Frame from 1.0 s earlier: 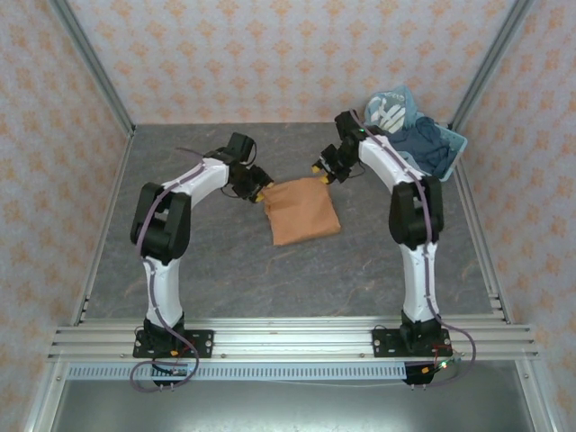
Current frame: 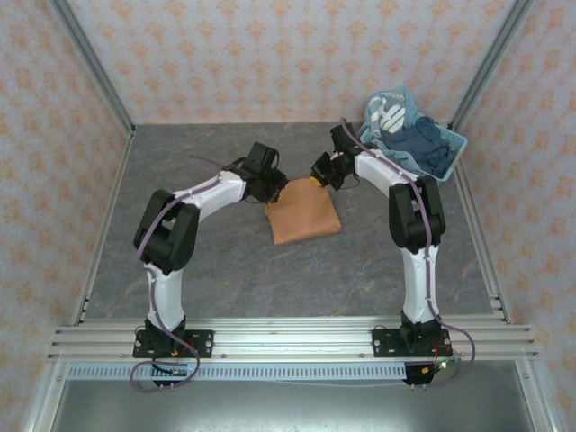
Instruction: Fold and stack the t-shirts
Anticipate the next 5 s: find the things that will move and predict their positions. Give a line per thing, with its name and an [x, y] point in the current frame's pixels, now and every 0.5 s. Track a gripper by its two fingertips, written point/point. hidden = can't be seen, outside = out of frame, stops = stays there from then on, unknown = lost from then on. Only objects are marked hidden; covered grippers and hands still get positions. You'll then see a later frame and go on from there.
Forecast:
orange folded t-shirt: [301, 211] [300, 208] [299, 206] [299, 206] [287, 200] [228, 175] [179, 154] stops
robot's left gripper: [281, 192]/[284, 186] [267, 185]/[272, 180] [272, 202]/[284, 185] [301, 246]/[306, 225] [302, 227]/[303, 221] [231, 191]/[231, 191] [180, 173]/[180, 173] [170, 175]/[185, 149] [168, 205]/[201, 188] [152, 220]/[183, 210] [162, 216]/[193, 209]
robot's right gripper: [312, 179]/[313, 180] [318, 183]/[318, 183] [339, 148]/[348, 161] [344, 176]/[352, 190] [343, 179]/[350, 191] [344, 182]/[351, 192] [342, 186]/[348, 195] [331, 158]/[347, 182] [370, 173]/[397, 189] [400, 193]/[430, 205] [399, 204]/[428, 215]

